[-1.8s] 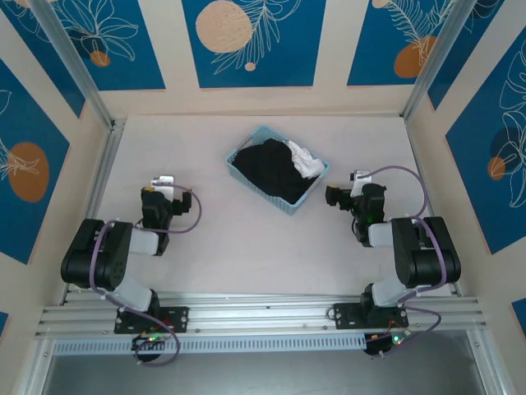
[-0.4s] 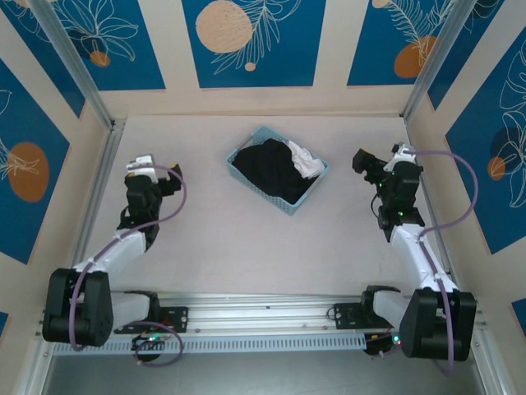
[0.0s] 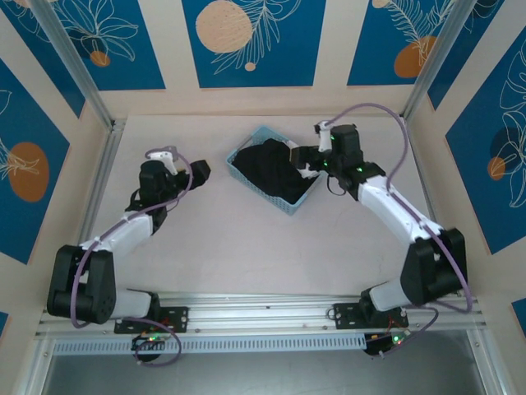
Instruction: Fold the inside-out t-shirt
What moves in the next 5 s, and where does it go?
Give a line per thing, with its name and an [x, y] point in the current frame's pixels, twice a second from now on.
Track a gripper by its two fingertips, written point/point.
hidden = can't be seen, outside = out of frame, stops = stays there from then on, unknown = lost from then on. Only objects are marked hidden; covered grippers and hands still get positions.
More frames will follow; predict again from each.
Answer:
black t-shirt: [271, 170] [271, 171] [248, 132] [199, 226] [198, 226] [197, 226] [196, 225] [196, 225] [214, 201] [236, 171] [248, 154]
light blue basket: [278, 170] [278, 170] [278, 170] [278, 170] [318, 168] [358, 165] [399, 162] stops
white garment: [302, 160] hidden [289, 160] [281, 161] [320, 157] [358, 153] [397, 148] stops
robot's left gripper: [185, 170]/[206, 163] [190, 177]/[211, 170] [167, 175]/[192, 165] [98, 190]/[124, 167] [136, 188]/[159, 170] [159, 188]/[182, 174] [166, 192]/[190, 180] [139, 220]/[161, 204] [158, 216]/[159, 215] [191, 120]/[191, 120] [183, 93]/[183, 93]
robot's right gripper: [295, 152]/[318, 150] [264, 171]/[268, 169] [247, 96]/[247, 95] [199, 148]/[211, 141] [254, 188]/[271, 179] [307, 174]/[309, 173] [364, 164]/[374, 162] [241, 184]/[257, 175] [224, 202]/[225, 202] [288, 100]/[289, 100] [301, 101]/[301, 101]

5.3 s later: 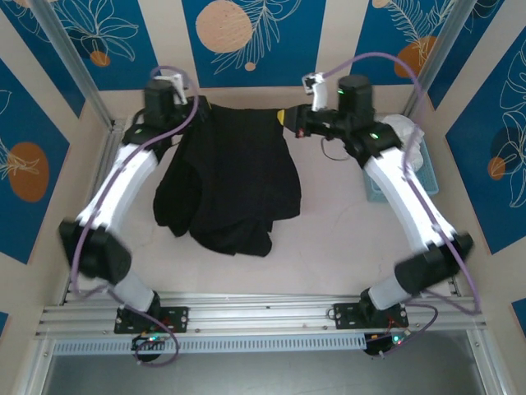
black t-shirt: [230, 177] [234, 195] [234, 199] [234, 199] [234, 199] [233, 199] [241, 183] [250, 163] [265, 156] [293, 179] [295, 192]
robot's left gripper: [198, 104]/[205, 102] [203, 197]/[224, 196] [223, 204]/[227, 204] [222, 163]/[222, 163] [209, 193]/[224, 195] [218, 207]/[219, 207] [220, 142]/[220, 142] [195, 82]/[195, 82] [173, 36]/[173, 36] outside [232, 169]/[247, 172]
robot's right gripper: [281, 114]/[281, 114] [279, 190]/[293, 189] [284, 204]/[303, 202] [298, 170]/[298, 170] [301, 181]/[319, 184] [302, 194]/[302, 194] [312, 117]/[312, 117] [337, 82]/[337, 82] [366, 60]/[366, 60] [352, 44]/[352, 44] [330, 129]/[343, 131]

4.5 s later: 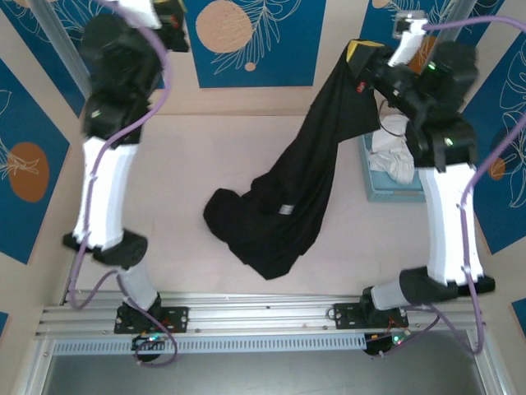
black t-shirt: [293, 179] [295, 192] [298, 202] [298, 202] [273, 190] [268, 188] [267, 184] [260, 169] [249, 168] [247, 197] [247, 197]
robot's left gripper: outside [231, 166]/[246, 169] [278, 234]/[287, 244] [272, 200]/[272, 200] [181, 118]/[193, 116] [228, 215]/[246, 219] [248, 244]/[248, 244] [216, 149]/[216, 149] [204, 130]/[204, 130] [228, 162]/[228, 162] [229, 161]/[229, 161]
robot's right gripper: [352, 44]/[353, 43] [329, 128]/[343, 130] [326, 162]/[340, 165] [326, 166]/[339, 169] [323, 183]/[336, 187] [312, 219]/[325, 222] [313, 250]/[315, 250] [303, 149]/[304, 149] [308, 124]/[308, 124] [284, 197]/[300, 196] [247, 212]/[261, 212]

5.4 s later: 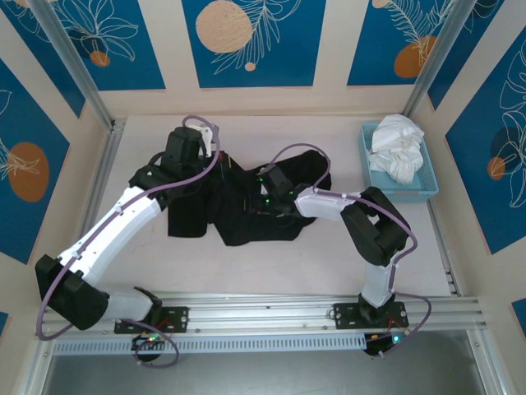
black t-shirt: [247, 197] [245, 194] [245, 193] [253, 165] [258, 117] [255, 69] [253, 146] [257, 178] stops
robot's left gripper: [226, 159]/[226, 159] [213, 155]/[213, 155] [206, 162]/[206, 162] [183, 128]/[183, 128] [166, 104]/[166, 103] [146, 23]/[147, 23] [188, 175]/[188, 175] [249, 198]/[264, 207] [282, 214]/[286, 220] [277, 203]/[277, 203] [274, 212]/[281, 218]
robot's right gripper: [248, 205]/[257, 205] [270, 198]/[271, 198] [297, 187]/[297, 187] [351, 116]/[352, 115] [379, 107]/[380, 107] [377, 18]/[378, 18] [342, 131]/[342, 131] [328, 175]/[328, 175] [338, 175]/[338, 176] stops

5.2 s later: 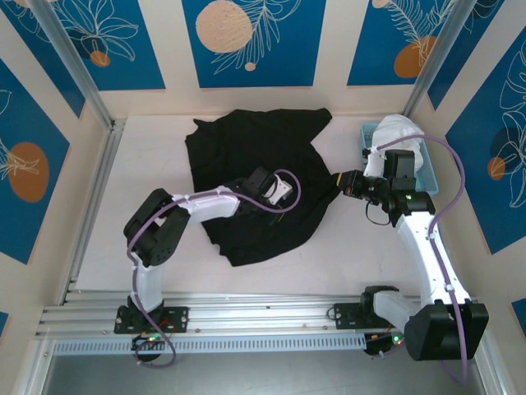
black t-shirt: [258, 181] [265, 182] [265, 177] [265, 174] [263, 173] [262, 171] [263, 171] [266, 171] [263, 177] [251, 192] [268, 198]
robot's left gripper: [280, 215]/[280, 215] [280, 187]/[280, 187] [271, 167]/[271, 167] [265, 170]/[265, 170] [269, 167]/[269, 167] [274, 157]/[274, 157] [291, 138]/[291, 138] [270, 110]/[270, 110] [189, 102]/[189, 102] [197, 131]/[197, 131] [168, 187]/[172, 185]
robot's right gripper: [340, 179]/[340, 179] [324, 182]/[342, 182] [270, 227]/[282, 216] [273, 211]/[284, 201] [267, 201]/[277, 192] [257, 187]/[270, 178] [251, 176]/[272, 163] [267, 192]/[280, 186] [265, 188]/[266, 188] [237, 175]/[237, 175] [266, 156]/[267, 156]

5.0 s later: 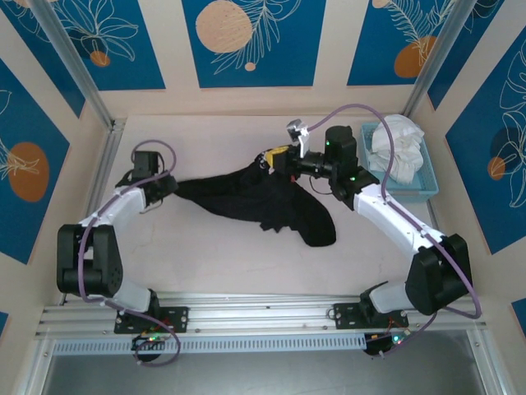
black t-shirt: [268, 198] [265, 205] [265, 200] [255, 175] [253, 199] [249, 201] [248, 200] [252, 174] [251, 159] [247, 160] [246, 179]
robot's left gripper: [168, 186]/[171, 184] [224, 186]/[241, 184] [242, 185]/[242, 185] [208, 152]/[208, 152] [196, 183]/[201, 182] [219, 179]/[235, 180] [235, 173]/[235, 173] [225, 106]/[225, 106] [216, 93]/[216, 93] [229, 96]/[229, 96] [230, 97]/[230, 97]
robot's right gripper: [267, 155]/[267, 155] [268, 175]/[268, 174] [273, 151]/[273, 151] [299, 161]/[300, 161] [290, 199]/[291, 199] [283, 218]/[283, 218] [283, 216]/[283, 216] [290, 165]/[291, 165] [303, 127]/[304, 126] [296, 135]/[296, 135] [269, 144]/[270, 144]

